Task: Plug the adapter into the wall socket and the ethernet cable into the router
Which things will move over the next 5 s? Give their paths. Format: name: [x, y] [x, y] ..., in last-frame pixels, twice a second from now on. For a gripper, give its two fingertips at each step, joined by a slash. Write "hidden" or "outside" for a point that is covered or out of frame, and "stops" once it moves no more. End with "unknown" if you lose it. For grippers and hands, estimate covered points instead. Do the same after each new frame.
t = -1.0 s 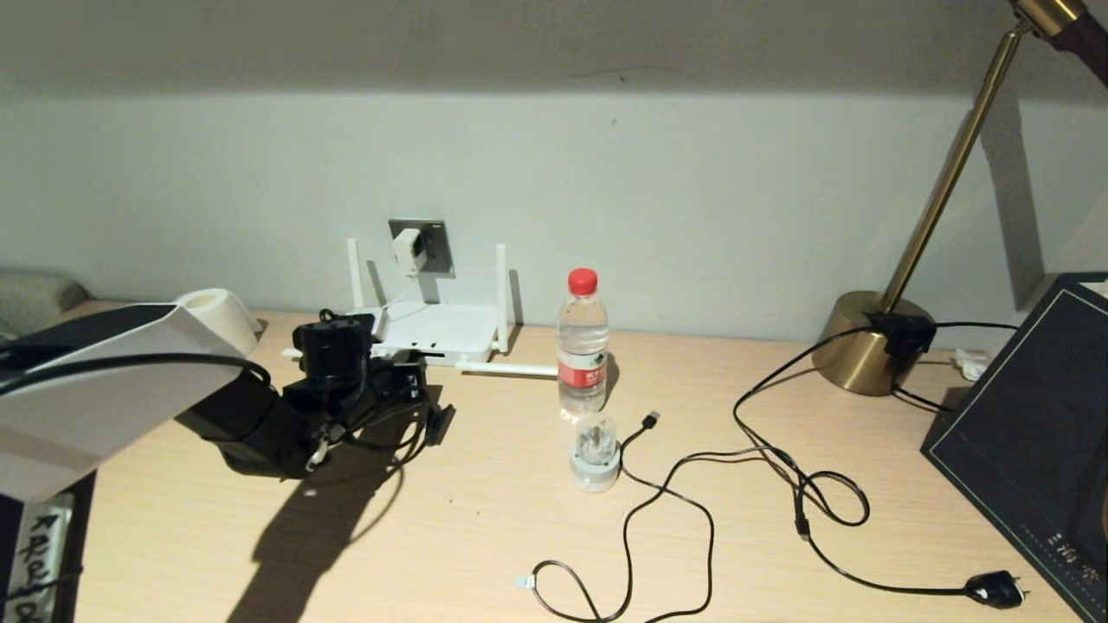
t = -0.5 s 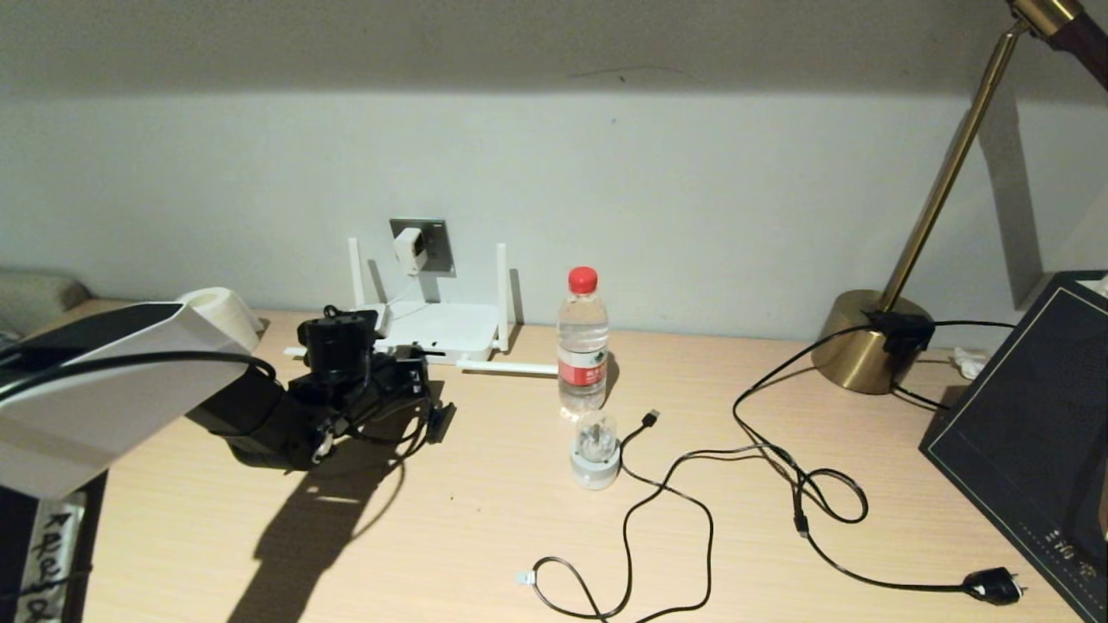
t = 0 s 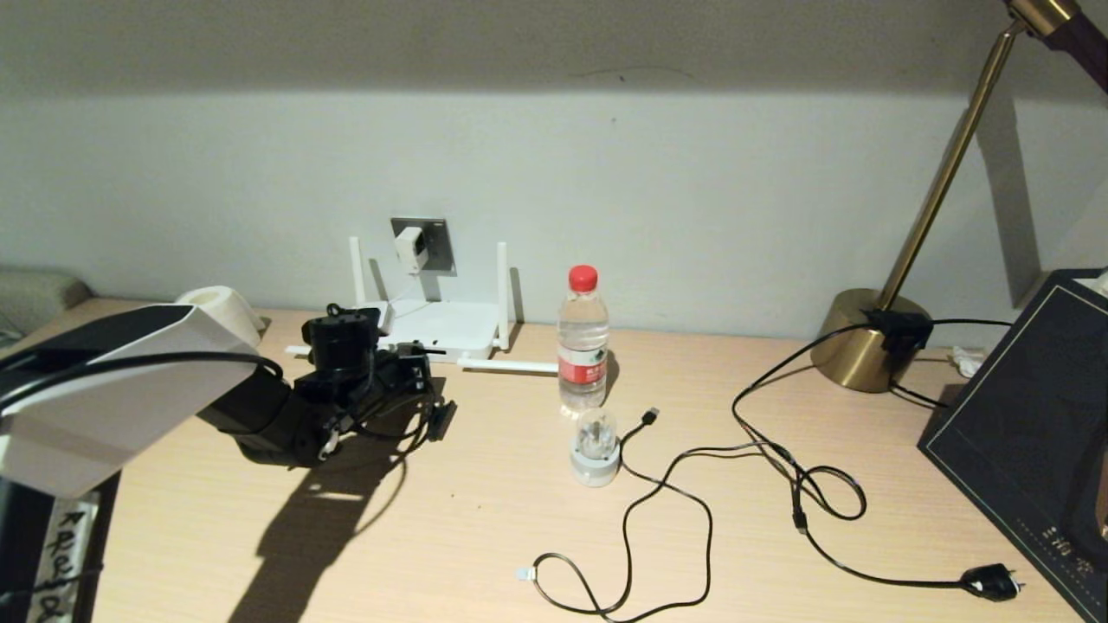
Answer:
robot's left gripper: [414, 356]/[417, 356] [422, 359]/[426, 360] [420, 371]/[424, 371] [405, 359]/[440, 361] [396, 363]/[448, 366] [394, 343]/[447, 347] [339, 292]/[343, 292] outside outside outside outside

